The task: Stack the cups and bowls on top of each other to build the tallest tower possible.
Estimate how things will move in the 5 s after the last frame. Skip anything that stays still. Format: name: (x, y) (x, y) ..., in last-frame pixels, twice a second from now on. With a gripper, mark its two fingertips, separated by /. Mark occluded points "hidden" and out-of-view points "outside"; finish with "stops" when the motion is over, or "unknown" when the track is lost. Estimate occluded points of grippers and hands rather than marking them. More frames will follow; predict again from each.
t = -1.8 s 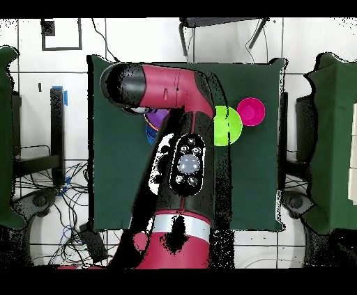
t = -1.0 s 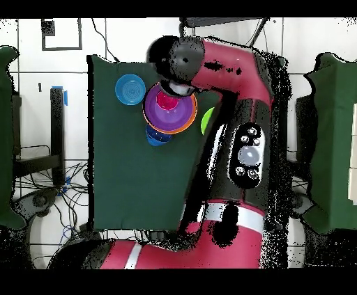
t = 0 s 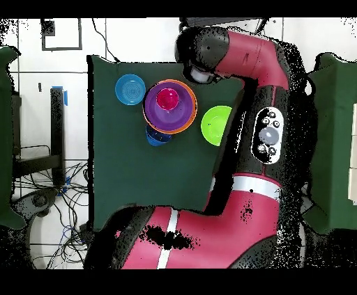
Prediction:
gripper: (200, 68)/(212, 73) (201, 72)/(212, 77) (206, 75)/(217, 80) (211, 73)/(221, 78) (223, 76)/(233, 80) (234, 81)/(245, 85) (237, 88)/(246, 93) (232, 99)/(241, 104) (233, 103)/(243, 107) (237, 105)/(246, 108) (240, 113)/(246, 115)

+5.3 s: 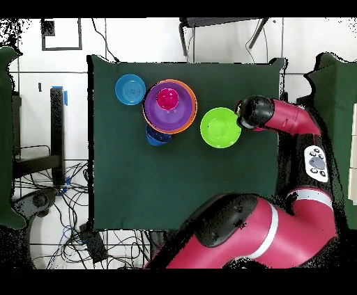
pink bowl: (257, 117) (257, 115) (245, 110) (236, 104) (236, 94) (237, 88) (234, 89) (224, 90) (212, 90) hidden hidden
gripper: (249, 111)/(249, 111) (248, 109)/(248, 109) (233, 106)/(233, 106) (223, 99)/(223, 99) (221, 87)/(221, 87) (223, 84)/(223, 84) (221, 87)/(221, 87) (214, 89)/(214, 89) (195, 85)/(195, 85) (171, 86)/(171, 86) (163, 82)/(163, 82)

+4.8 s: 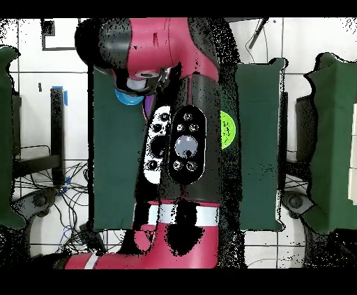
gripper: (164, 84)/(164, 84) (165, 80)/(165, 80) (165, 84)/(165, 84) (155, 90)/(155, 90) (155, 94)/(155, 94) (161, 90)/(161, 90) (164, 90)/(164, 90) (162, 90)/(162, 90) (160, 90)/(160, 90) (157, 90)/(157, 90) (154, 94)/(154, 94)

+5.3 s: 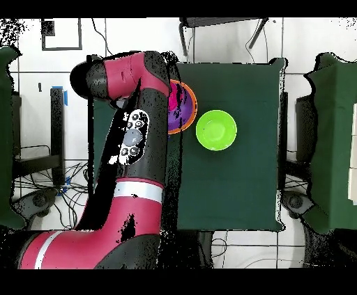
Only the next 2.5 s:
gripper: (156, 94)/(156, 94) (160, 95)/(160, 95) (160, 94)/(162, 94) (155, 91)/(166, 92) stops

